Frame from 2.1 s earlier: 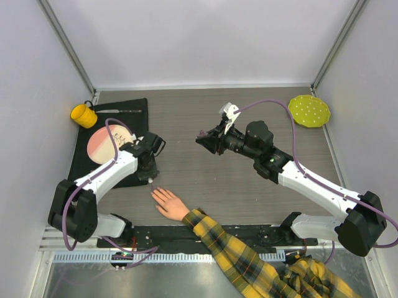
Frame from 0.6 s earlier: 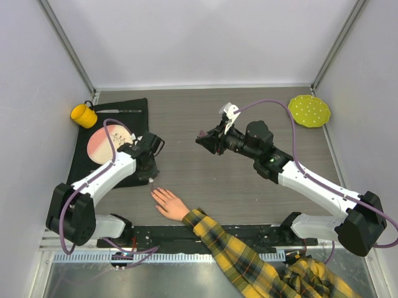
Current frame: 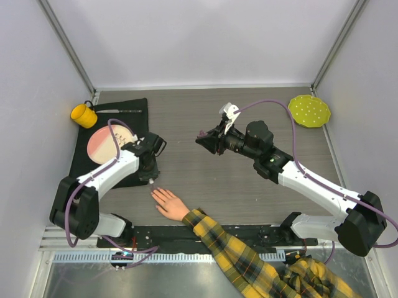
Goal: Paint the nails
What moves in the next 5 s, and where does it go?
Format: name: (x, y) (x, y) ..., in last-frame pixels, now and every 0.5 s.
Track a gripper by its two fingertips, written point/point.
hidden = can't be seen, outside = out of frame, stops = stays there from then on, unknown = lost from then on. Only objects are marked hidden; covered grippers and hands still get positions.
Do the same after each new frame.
white nail polish brush cap: (151, 181) (149, 181) (149, 179) (150, 180) (152, 180) (150, 181) (149, 179) (155, 161) (168, 138) (181, 128) (187, 127)
robot's left gripper: (149, 179)/(152, 178) (146, 179)/(150, 178) (147, 178)/(150, 177) (149, 178)/(152, 178) (149, 179)/(153, 178) (148, 180)/(152, 179) (146, 180)/(149, 179) (147, 163)/(151, 162) (170, 128)/(173, 129) (182, 119)/(184, 120) (185, 122)/(187, 123)

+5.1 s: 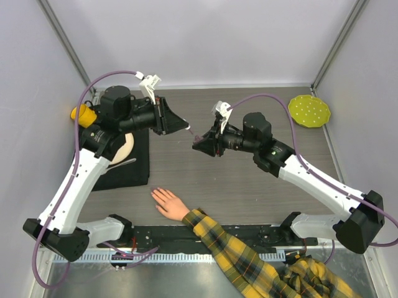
white nail polish brush cap: (187, 127) (189, 128) (188, 126) (188, 126) (188, 126) (188, 128) (189, 130) (191, 133) (194, 135) stops
robot's left gripper: (185, 122)/(188, 123) (187, 123)/(190, 124) (187, 121)/(189, 122) (187, 121)/(189, 122) (186, 122)/(189, 122) (186, 123)/(189, 124) (188, 125)/(190, 125) (191, 130)/(193, 131) (195, 133)/(197, 135) (198, 135)/(199, 137) (196, 131)/(198, 133)

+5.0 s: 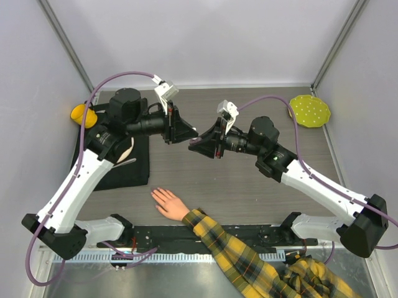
white nail polish brush cap: (195, 133) (195, 129) (197, 128) (200, 125) (205, 115) hidden (206, 117) (203, 130) (201, 125) (206, 115) (208, 114)
purple nail polish bottle: (195, 142) (196, 138) (198, 136) (201, 133) (207, 124) (208, 124) (208, 126) (202, 140) (202, 134) (206, 123) (208, 122)
robot's left gripper: (196, 131)/(198, 133) (197, 127)/(199, 129) (190, 124)/(199, 133) (159, 107)/(175, 116) (196, 114)/(209, 116) (201, 111)/(211, 112) (208, 115)/(211, 116) (212, 135)/(211, 139) (202, 119)/(207, 139) (188, 108)/(197, 111) (195, 110)/(206, 113)
robot's right gripper: (190, 145)/(192, 140) (190, 140)/(192, 135) (191, 139)/(193, 134) (195, 135)/(197, 130) (199, 126)/(203, 122) (199, 126)/(203, 122) (200, 128)/(203, 124) (195, 152)/(193, 146) (193, 142)/(193, 136) (200, 125)/(204, 120) (201, 125)/(205, 120)

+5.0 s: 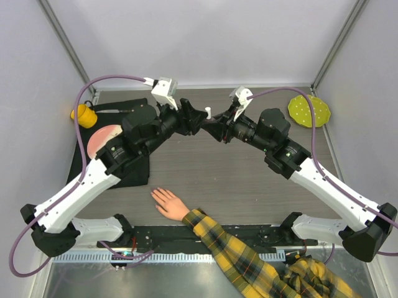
white nail polish brush cap: (208, 114) (207, 114) (202, 129) (197, 128) (198, 122) (201, 116) (201, 114) (200, 119) (198, 136) (197, 123) (199, 118)
purple nail polish bottle: (208, 122) (209, 122) (201, 140) (198, 139) (199, 131) (202, 124) (202, 122) (201, 128) (200, 147) (198, 132) (200, 127)
robot's left gripper: (195, 109)/(207, 112) (207, 113)/(211, 114) (209, 132)/(209, 134) (205, 127)/(205, 146) (185, 106)/(195, 111) (189, 106)/(202, 111) (197, 112)/(205, 116) (204, 122)/(204, 123) (204, 133)/(202, 142) (184, 114)/(194, 125) (190, 112)/(199, 117)
robot's right gripper: (202, 124)/(206, 120) (201, 125)/(205, 121) (194, 145)/(193, 139) (191, 145)/(190, 140) (193, 131)/(196, 126) (196, 128)/(199, 124) (196, 125)/(200, 121) (193, 134)/(195, 129) (193, 154)/(190, 148) (193, 135)/(195, 130) (194, 130)/(198, 126)

